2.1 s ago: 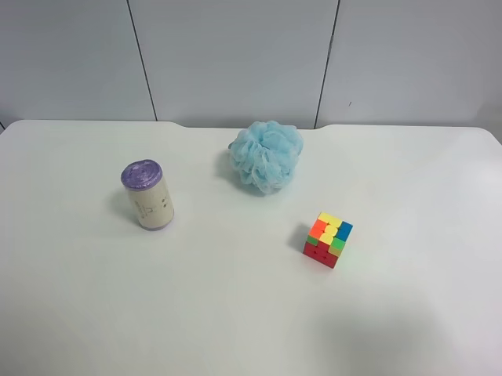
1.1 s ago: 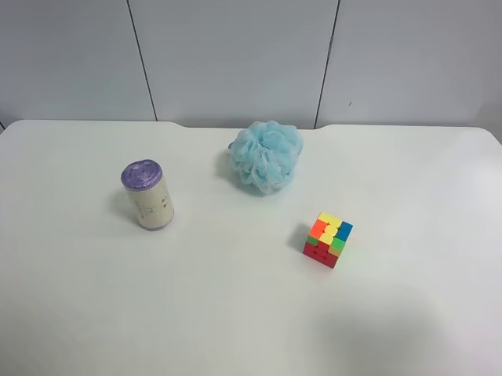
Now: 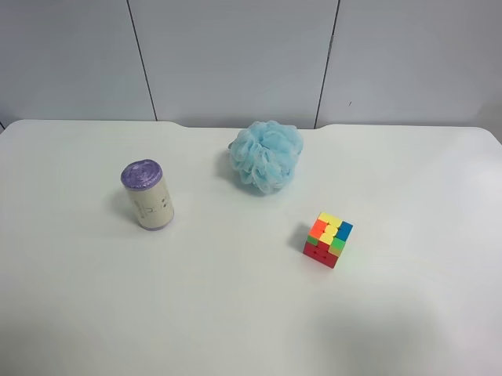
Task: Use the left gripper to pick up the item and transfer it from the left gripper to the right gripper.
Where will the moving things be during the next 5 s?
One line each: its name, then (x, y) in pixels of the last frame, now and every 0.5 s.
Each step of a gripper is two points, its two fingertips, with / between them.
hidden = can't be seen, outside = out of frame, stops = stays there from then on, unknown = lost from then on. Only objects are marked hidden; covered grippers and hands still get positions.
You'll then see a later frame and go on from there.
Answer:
cream roll with purple ends: (147, 195) (147, 195) (147, 195) (147, 195) (147, 195) (147, 195) (148, 196) (150, 197) (166, 165) (234, 151) (295, 140)
left gripper: outside (50, 183)/(0, 163) (118, 175)/(44, 155) (152, 182)/(86, 162) (168, 190)/(108, 169) (173, 199)/(119, 177) (172, 208)/(127, 187) (166, 206)/(135, 190) (183, 169)/(155, 154) (244, 159)/(225, 135) (294, 153)/(281, 125)

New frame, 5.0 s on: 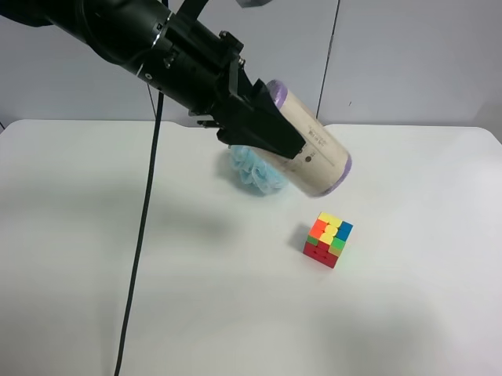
cream roll with purple ends: (300, 139) (326, 122) (327, 124) (327, 126) (327, 126) (327, 126) (325, 129) (322, 132) stops
left gripper: (298, 153)/(285, 124) (318, 141)/(309, 107) (317, 145)/(309, 108) (315, 148)/(310, 109) (315, 149)/(310, 109) (315, 149)/(310, 109) (313, 154)/(310, 108) (310, 161)/(309, 106) (310, 159)/(309, 106) (311, 157)/(309, 98) (314, 154)/(307, 89)
right gripper: outside outside outside outside outside (333, 200)/(349, 150) (323, 212)/(337, 159) (322, 213)/(333, 160) (325, 202)/(332, 166) stops

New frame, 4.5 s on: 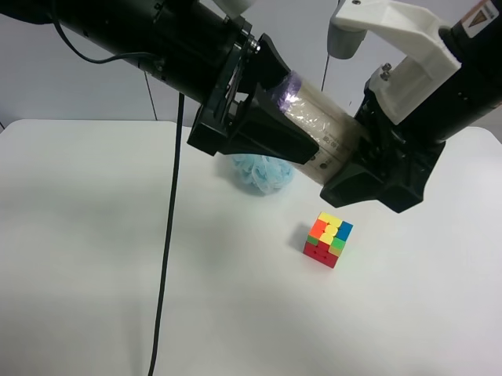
cream roll with purple ends: (324, 134) (323, 135) (321, 136) (318, 141) (318, 142) (318, 142) (318, 141) (318, 141) (343, 123) (395, 105) (409, 133)
left gripper: (311, 157)/(309, 98) (314, 154)/(307, 89) (316, 151)/(305, 81) (304, 120)/(290, 44) (230, 86)/(201, 16) (96, 161)/(70, 87) outside outside outside outside outside
right gripper: (327, 201)/(333, 166) (327, 200)/(334, 165) (328, 199)/(334, 165) (330, 206)/(336, 169) (330, 206)/(336, 169) (330, 206)/(336, 169) (330, 205)/(335, 169) (329, 205)/(335, 168) (347, 182)/(353, 151) (388, 151)/(392, 125) (394, 167)/(401, 144)

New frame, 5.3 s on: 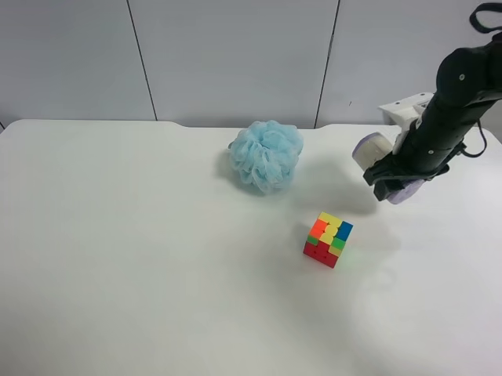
cream roll with purple ends: (387, 168) (385, 179) (383, 190) (381, 198) stops
right gripper: (377, 197)/(387, 175) (400, 188)/(412, 168) (423, 179)/(436, 160) (441, 172)/(455, 154) outside outside outside outside outside outside outside

